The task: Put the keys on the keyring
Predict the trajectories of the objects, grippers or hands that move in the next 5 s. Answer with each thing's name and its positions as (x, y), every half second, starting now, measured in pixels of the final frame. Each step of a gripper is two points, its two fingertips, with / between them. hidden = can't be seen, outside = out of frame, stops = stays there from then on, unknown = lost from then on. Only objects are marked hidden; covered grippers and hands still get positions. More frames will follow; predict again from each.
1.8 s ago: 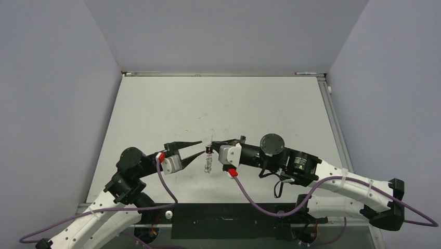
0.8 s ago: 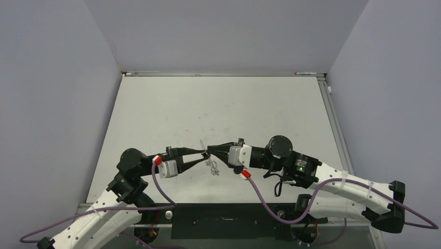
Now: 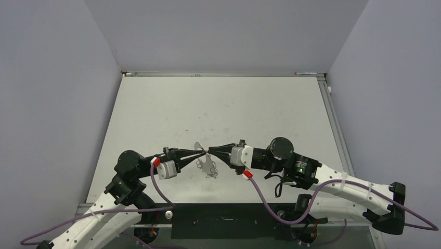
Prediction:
large flat metal keyring: (205, 160) (209, 158) (209, 161) (211, 157) (219, 163) (225, 166) (230, 166) (231, 165) (230, 165) (229, 165) (225, 163)
key with black tag: (203, 153) (205, 152) (208, 154) (209, 155) (218, 159) (227, 162) (229, 163) (228, 162) (228, 161) (225, 156) (220, 151)
key with green tag: hidden hidden (212, 177) (215, 163) hidden hidden hidden hidden hidden (230, 174) hidden
robot's left gripper: (205, 151)/(205, 153) (205, 150)/(206, 152) (205, 146)/(207, 156) (200, 145)/(203, 156) (202, 144)/(205, 158) (203, 146)/(207, 160) (221, 154)/(224, 166) (226, 155)/(229, 166) (230, 159)/(231, 163) (225, 154)/(225, 156) (218, 157)/(218, 159)
robot's right gripper: (208, 150)/(209, 147) (208, 149)/(209, 147) (208, 150)/(209, 147) (209, 151)/(210, 148) (218, 156)/(219, 154) (230, 157)/(230, 155) (232, 156)/(233, 153) (231, 158)/(232, 156) (231, 159)/(231, 156) (232, 158)/(233, 154) (226, 158)/(228, 152)

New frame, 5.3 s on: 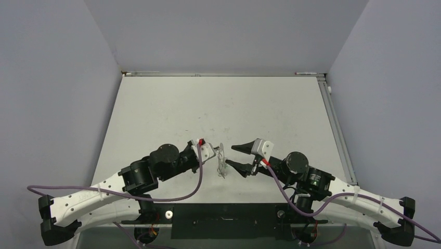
large flat metal keyring: (222, 160) (224, 152) (238, 141) (244, 135) (247, 122) (253, 99) (224, 133) (222, 136) stops
key with black tag: (217, 149) hidden hidden hidden hidden hidden hidden (202, 148) stops
key with green tag: hidden hidden hidden hidden hidden (256, 108) (237, 118) stops
robot's left gripper: (213, 149)/(213, 151) (217, 142)/(218, 144) (222, 141)/(223, 142) (233, 136)/(234, 137) (239, 97)/(240, 99) (248, 80)/(249, 81) (210, 127)/(211, 128) (194, 138)/(199, 141) (175, 134)/(196, 136) (156, 133)/(177, 130) (159, 141)/(181, 143)
robot's right gripper: (226, 160)/(231, 147) (233, 157)/(246, 143) (263, 142)/(279, 140) (275, 139)/(291, 140) (278, 137)/(294, 138) (280, 136)/(296, 138) (278, 138)/(293, 139) (268, 139)/(284, 139) (264, 139)/(285, 142) (261, 138)/(284, 140) (253, 139)/(276, 139)

